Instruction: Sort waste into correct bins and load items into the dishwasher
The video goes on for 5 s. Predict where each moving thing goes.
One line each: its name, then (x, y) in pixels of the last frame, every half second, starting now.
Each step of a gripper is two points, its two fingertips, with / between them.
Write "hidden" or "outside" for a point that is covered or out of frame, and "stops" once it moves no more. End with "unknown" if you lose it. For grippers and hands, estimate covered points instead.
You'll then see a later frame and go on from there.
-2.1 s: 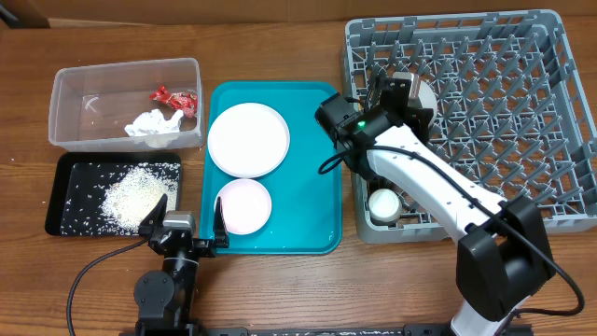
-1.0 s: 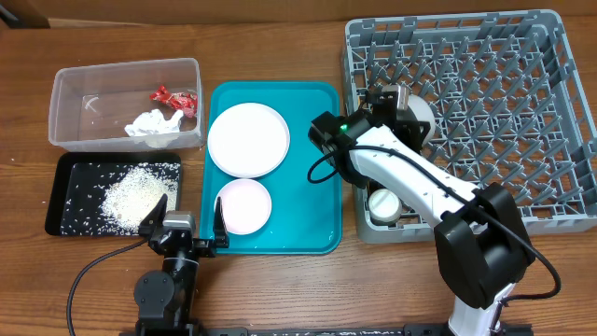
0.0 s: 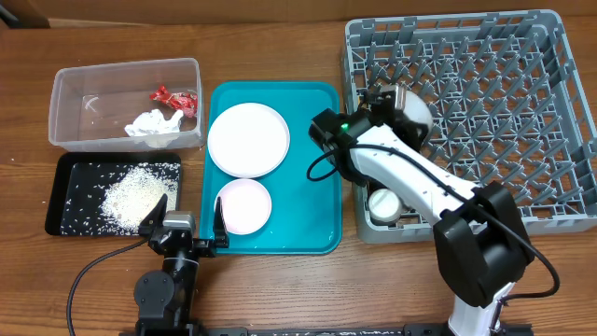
grey bowl: (410, 115) (382, 139) (379, 145) stops
small pink bowl: (243, 206) (243, 206) (243, 206) (245, 210) (257, 224) hidden hidden (439, 105) (440, 105) (438, 113) (435, 116)
robot's right gripper: (424, 132)/(426, 132) (393, 163)/(405, 161) (302, 175)/(323, 172) (268, 216)/(282, 213) (299, 216)/(300, 216) (400, 131)/(400, 131) (476, 102)/(476, 102) (456, 120)/(456, 121) (460, 118)/(460, 118) (459, 131)/(459, 131) (449, 134)/(449, 134)

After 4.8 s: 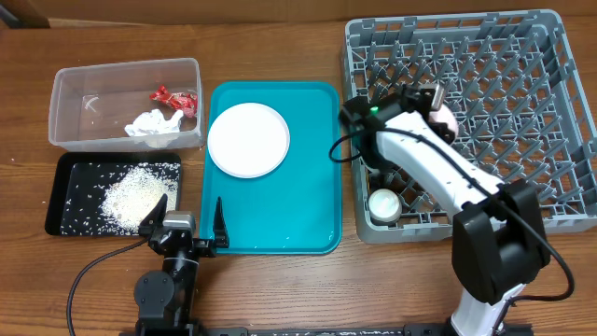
small pink bowl: (436, 122) (434, 106) (433, 110) (421, 127) (406, 132) (406, 132) (406, 132) (406, 132) hidden (406, 132) (406, 132)
pale pink plate: (248, 140) (248, 140) (248, 140) (248, 140) (248, 140) (251, 142) (264, 154) (323, 121) (419, 70) (469, 89) (469, 115)
robot's right gripper: (453, 137)/(453, 137) (452, 119)/(452, 119) (450, 127)/(450, 127) (426, 149)/(443, 151) (349, 124)/(379, 128) (281, 139)/(300, 142) (295, 159)/(297, 159) (349, 132)/(349, 132) (495, 93)/(496, 93) (509, 109)/(509, 109) (484, 107)/(504, 110)

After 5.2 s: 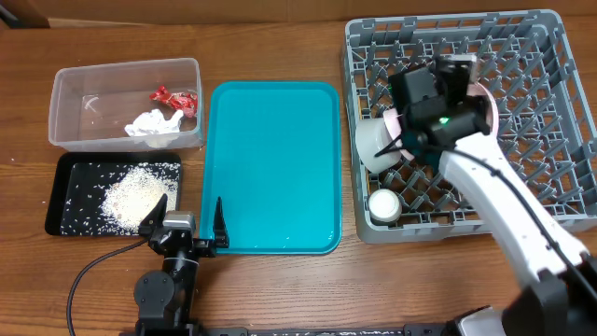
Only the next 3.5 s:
robot's right gripper: (460, 106)/(483, 108) (335, 140)/(390, 130) (392, 142)/(447, 138) (429, 174)/(479, 169) (423, 195)/(466, 189) (413, 194)/(455, 187) stops

